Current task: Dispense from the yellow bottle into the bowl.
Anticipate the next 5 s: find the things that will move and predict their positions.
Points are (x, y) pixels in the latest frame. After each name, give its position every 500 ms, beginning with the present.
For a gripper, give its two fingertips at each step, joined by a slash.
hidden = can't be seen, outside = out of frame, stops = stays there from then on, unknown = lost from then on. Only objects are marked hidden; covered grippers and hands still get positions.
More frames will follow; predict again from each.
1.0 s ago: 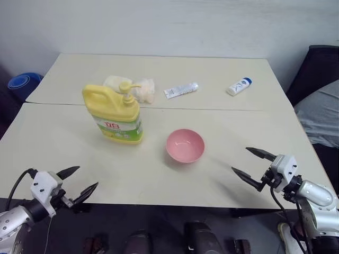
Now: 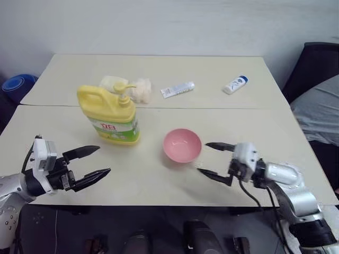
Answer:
pink bowl: (182, 146) (183, 146) (182, 142) (158, 105) (154, 97) (148, 94) (144, 94) (143, 93) (163, 95) (200, 116) (216, 139)
left gripper: (100, 147)/(111, 169) (103, 150)/(114, 170) (105, 148)/(117, 168) (82, 74)/(94, 94) (110, 71)/(115, 79) (120, 70)/(121, 73) (118, 72)/(119, 75) (122, 78)/(123, 80) (118, 82)/(119, 84) (114, 115)/(115, 119) (125, 153)/(127, 159)
right gripper: (205, 144)/(197, 169) (179, 153)/(172, 172) (176, 150)/(171, 155) (158, 119)/(155, 127) (154, 110)/(151, 119) (148, 107)/(146, 116) (145, 106)/(142, 115) (144, 105)/(141, 114) (164, 106)/(160, 114) (198, 127)/(194, 134) (211, 151)/(210, 158)

